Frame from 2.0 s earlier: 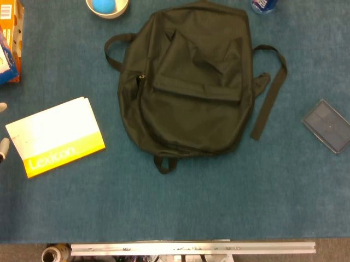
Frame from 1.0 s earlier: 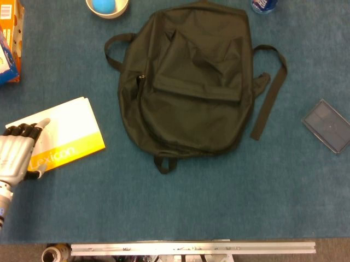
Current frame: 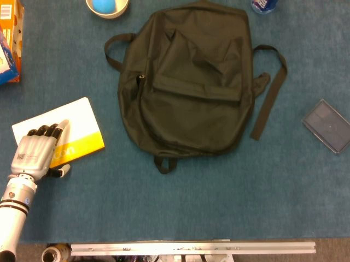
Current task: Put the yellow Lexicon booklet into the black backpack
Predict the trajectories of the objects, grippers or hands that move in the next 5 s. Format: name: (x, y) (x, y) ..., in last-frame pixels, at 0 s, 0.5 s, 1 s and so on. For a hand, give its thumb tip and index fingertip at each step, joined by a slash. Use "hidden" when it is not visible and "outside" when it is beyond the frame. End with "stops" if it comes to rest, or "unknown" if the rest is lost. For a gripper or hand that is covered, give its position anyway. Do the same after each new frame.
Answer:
yellow and white Lexicon booklet: (58, 136) (58, 136) (57, 130) (45, 116) (39, 111) (46, 113) (53, 114) (59, 118) (60, 120) (61, 122) (62, 122)
left robot hand: (68, 166)/(67, 121) (66, 164)/(68, 118) (63, 156)/(64, 116) (46, 135)/(47, 114) (37, 120)/(36, 106) (43, 114)/(41, 100) (49, 115)/(49, 102) (56, 119)/(57, 107) (57, 121)/(60, 108) (59, 123)/(62, 111) (60, 123)/(63, 111)
right robot hand: outside outside outside outside outside (316, 128)/(313, 101) (285, 131)/(280, 102) (273, 132)/(265, 102) (236, 150)/(222, 118) (200, 161)/(180, 127) (194, 150)/(176, 118)

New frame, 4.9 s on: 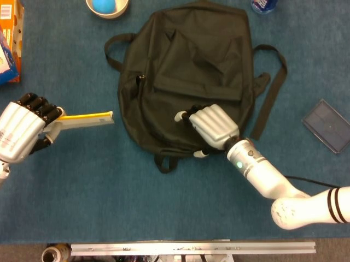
yellow and white Lexicon booklet: (62, 122) (62, 121) (61, 119) (62, 116) (74, 114) (91, 112) (107, 111) (120, 108) (123, 104) (138, 102) (145, 106)
black backpack: (187, 82) (187, 82) (186, 82) (186, 82) (183, 82) (178, 80) (174, 78) (172, 76) stops
left robot hand: (60, 123)/(63, 111) (59, 122)/(62, 110) (59, 120)/(61, 108) (57, 118)/(61, 107) (68, 117)/(72, 106) (85, 115)/(90, 104) (103, 113)/(108, 101) (117, 110)/(122, 98) (118, 106)/(124, 95) (133, 105)/(139, 93) (139, 111)/(145, 100)
right robot hand: (195, 154)/(176, 120) (192, 133)/(176, 112) (185, 115)/(174, 106) (178, 93)/(168, 83) (164, 71)/(156, 61) (152, 59)/(144, 50) (152, 48)/(145, 37) (158, 37)/(152, 27) (161, 35)/(156, 24) (164, 32)/(159, 23) (168, 28)/(165, 22)

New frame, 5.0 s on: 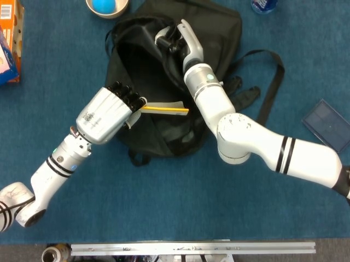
yellow and white Lexicon booklet: (145, 107) (151, 104) (157, 102) (155, 109) (151, 112) (152, 101) (160, 99) (165, 96) (166, 93) (168, 91) (171, 92)
left robot hand: (139, 112)/(145, 101) (143, 112)/(149, 101) (151, 112)/(157, 102) (150, 120)/(159, 107) (140, 128)/(154, 109) (138, 126)/(146, 113) (150, 124)/(159, 112) (158, 121)/(169, 110) (158, 119)/(169, 108) (163, 117)/(173, 106) (171, 112)/(180, 99)
right robot hand: (168, 28)/(165, 22) (167, 29)/(165, 22) (168, 29)/(166, 23) (169, 30)/(167, 23) (170, 31)/(168, 24) (171, 31)/(168, 24) (170, 32)/(167, 25) (169, 33)/(166, 26) (169, 34)/(166, 27) (168, 35)/(164, 27) (166, 36)/(163, 28)

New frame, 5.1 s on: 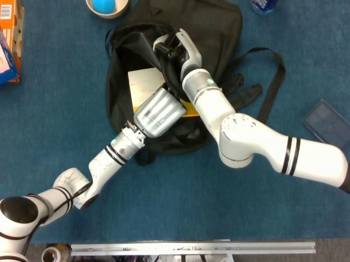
yellow and white Lexicon booklet: (172, 92) (171, 85) (166, 79) (166, 78) (165, 75) (164, 79) (162, 85) (161, 88) (160, 93) stops
left robot hand: (172, 112)/(182, 98) (171, 106)/(180, 90) (166, 101)/(175, 85) (166, 100)/(174, 83) (167, 95)/(174, 77) (164, 97)/(171, 78) (148, 98)/(158, 65) (113, 103)/(124, 64) (91, 110)/(102, 64) (82, 116)/(90, 60) (79, 114)/(86, 59)
right robot hand: (166, 36)/(163, 28) (166, 36)/(163, 29) (166, 37)/(163, 29) (165, 37)/(162, 29) (167, 36)/(164, 29) (168, 36)/(165, 29) (173, 35)/(170, 28) (176, 40)/(173, 33) (164, 55)/(159, 43) (146, 79)/(141, 46) (156, 89)/(155, 39)

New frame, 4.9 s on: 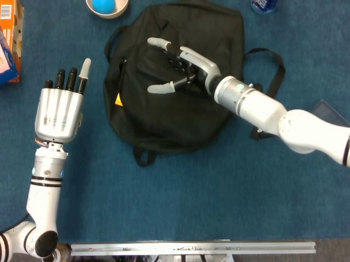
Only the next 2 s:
left robot hand: (81, 115)/(88, 60) (73, 113)/(78, 57) (62, 114)/(61, 58) (41, 125)/(32, 72) (21, 135)/(4, 83)
right robot hand: (149, 90)/(148, 40) (185, 89)/(183, 34) (239, 91)/(238, 32) (312, 104)/(310, 52) (348, 123)/(349, 71)

